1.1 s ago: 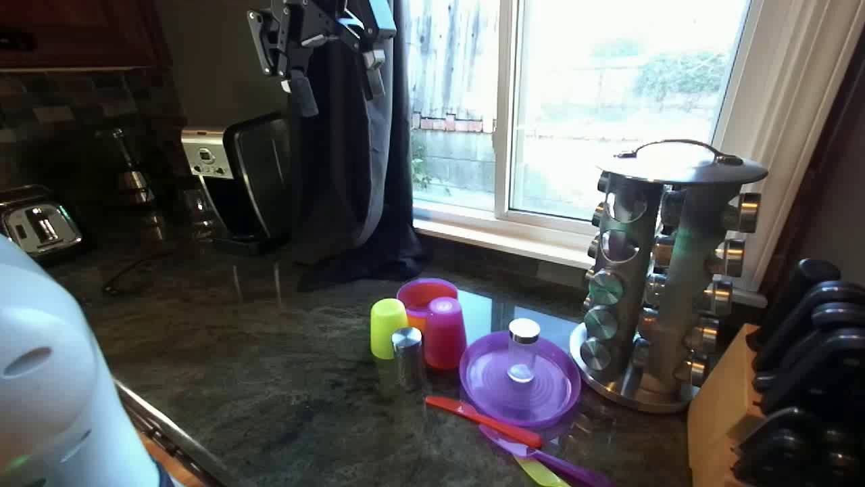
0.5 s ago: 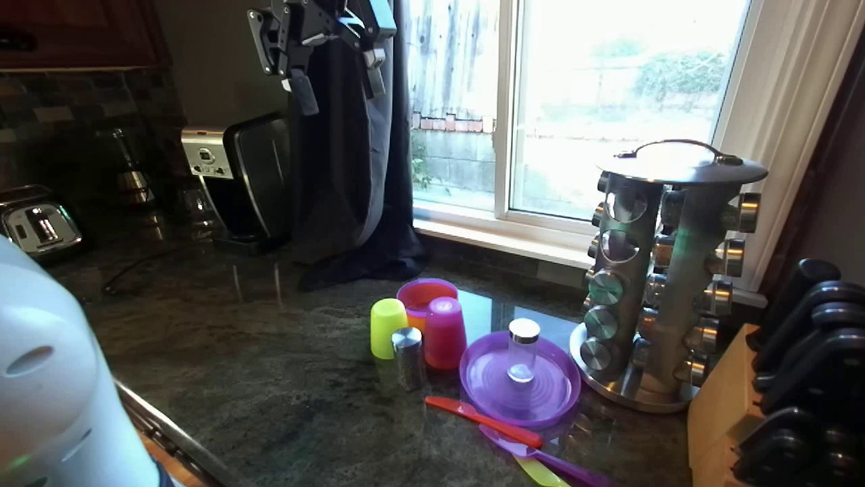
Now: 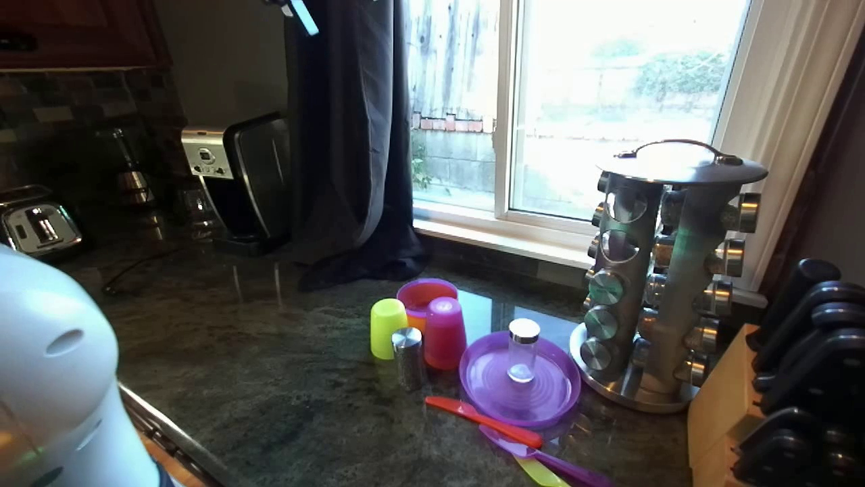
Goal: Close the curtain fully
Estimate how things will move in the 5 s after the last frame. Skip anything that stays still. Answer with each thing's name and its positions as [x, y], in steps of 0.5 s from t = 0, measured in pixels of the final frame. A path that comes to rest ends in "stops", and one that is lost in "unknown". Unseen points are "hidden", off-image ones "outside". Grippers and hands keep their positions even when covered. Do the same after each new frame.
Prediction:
dark curtain: [351, 142] [351, 142] [351, 142] [351, 142] [351, 142] [351, 142] [351, 142] [351, 142] [359, 141] [391, 135] [437, 137]

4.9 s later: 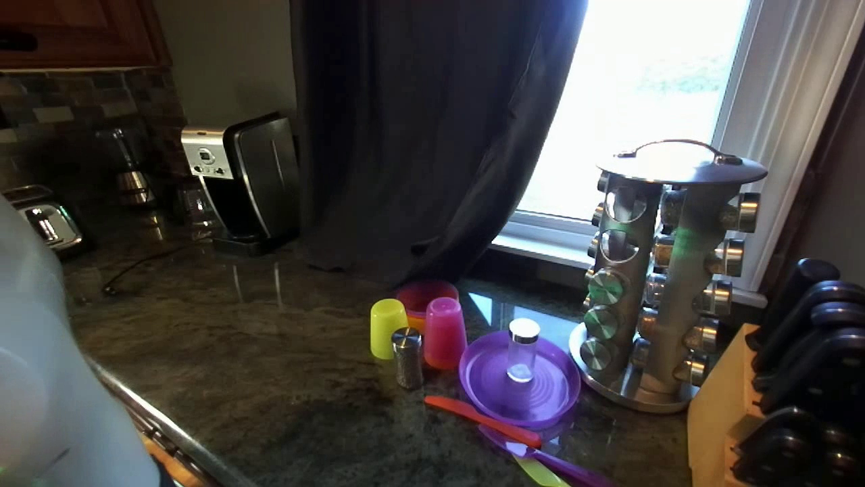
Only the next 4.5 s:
dark curtain: [423, 135] [476, 143] [486, 143] [492, 143] [502, 144] [511, 145] [518, 144] [523, 143] [499, 147] [499, 147]

